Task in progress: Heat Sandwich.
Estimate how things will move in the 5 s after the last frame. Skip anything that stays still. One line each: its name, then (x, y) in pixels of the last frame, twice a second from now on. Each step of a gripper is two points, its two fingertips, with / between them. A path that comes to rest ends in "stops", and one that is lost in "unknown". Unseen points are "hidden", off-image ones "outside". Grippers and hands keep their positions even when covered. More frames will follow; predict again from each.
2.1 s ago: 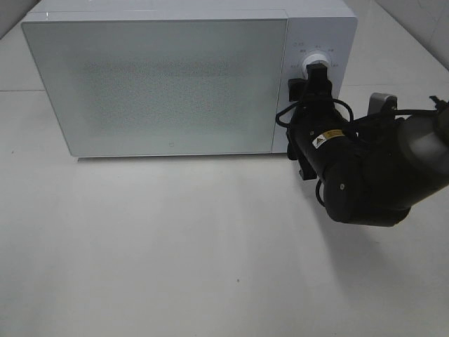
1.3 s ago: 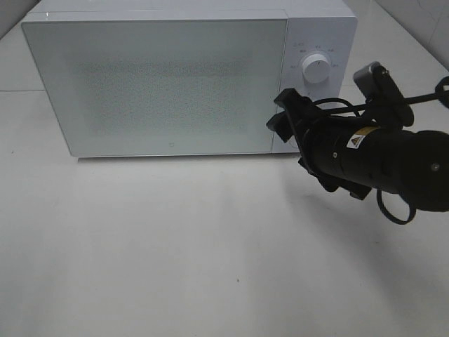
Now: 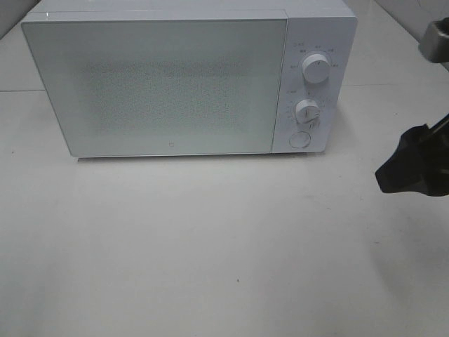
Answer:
black robot gripper: (379, 178)/(406, 136) outside outside outside outside outside outside outside outside (406, 94)/(406, 74) (373, 120)/(378, 98)

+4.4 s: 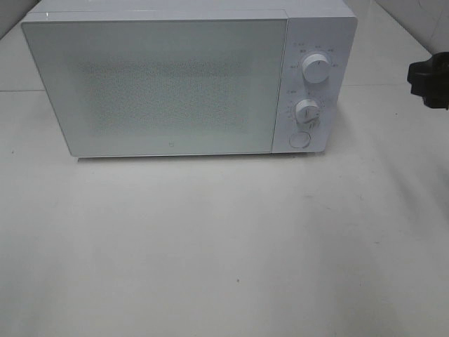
black robot gripper: (412, 89)/(411, 69) (380, 115)/(384, 93) (347, 140)/(356, 117) (314, 166)/(328, 140) (310, 157)/(324, 137) (312, 143)/(325, 131) (340, 125)/(348, 163) (337, 153)/(338, 164) (327, 149)/(328, 158) (317, 144)/(318, 152) (309, 140)/(309, 147)

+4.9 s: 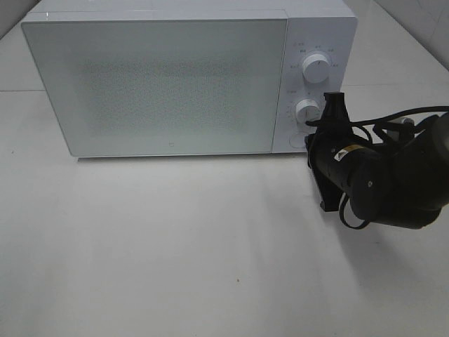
white microwave door: (163, 88) (163, 88) (163, 88) (162, 94) (147, 122) (109, 156) (92, 166) stops
black robot gripper: (309, 140)/(310, 147) (306, 139)/(306, 146) (302, 138)/(303, 144) (298, 137)/(299, 143) (297, 137)/(297, 143) (297, 137)/(297, 143) (296, 137)/(297, 143) (293, 141)/(294, 147) (289, 156)/(292, 161) (287, 162)/(291, 165) (302, 173)/(301, 166)

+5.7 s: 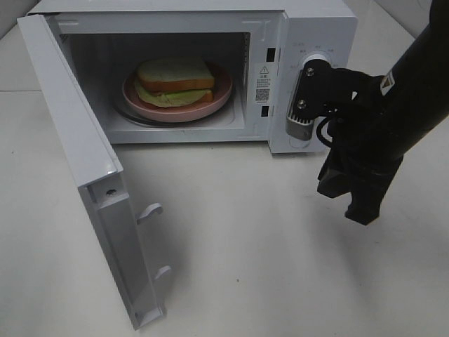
pink plate with sandwich: (177, 91) (177, 91) (177, 91) (177, 91) (177, 91) (177, 91) (178, 91) (179, 91) (180, 91) (180, 92) (180, 100)
black robot gripper: (320, 190)/(326, 187) (326, 189)/(332, 185) (332, 188)/(338, 183) (304, 170)/(309, 164) (257, 146)/(261, 139) (223, 136)/(227, 126) (207, 134)/(210, 120) (202, 127)/(203, 114) (196, 121)/(196, 107) (197, 119)/(197, 113) (204, 126)/(205, 119)

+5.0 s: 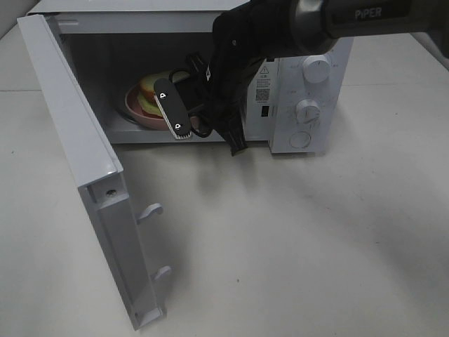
pink plate with sandwich: (180, 100) (180, 99) (180, 98) (202, 106) (231, 115) (267, 125) (318, 146) (380, 147) (430, 143) (448, 144) hidden
black robot gripper: (204, 126)/(205, 119) (212, 125)/(213, 119) (219, 125)/(221, 118) (247, 136)/(247, 129) (280, 151)/(279, 143) (313, 184)/(306, 171) (361, 212)/(353, 196) (416, 208)/(412, 193) (448, 195)/(448, 181) outside outside

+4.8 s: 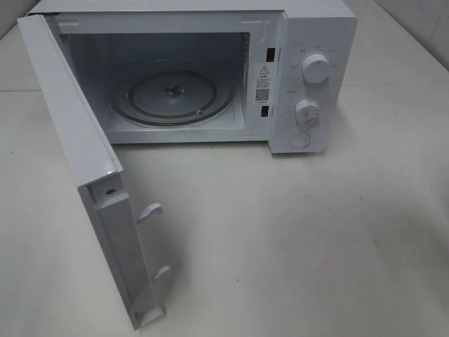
black robot gripper: outside outside (448, 214)/(448, 204) (448, 216)/(448, 206) (446, 218)/(448, 209) (443, 220)/(448, 210) (437, 221)/(448, 208) (429, 221)/(444, 204) (421, 218)/(436, 201) outside outside

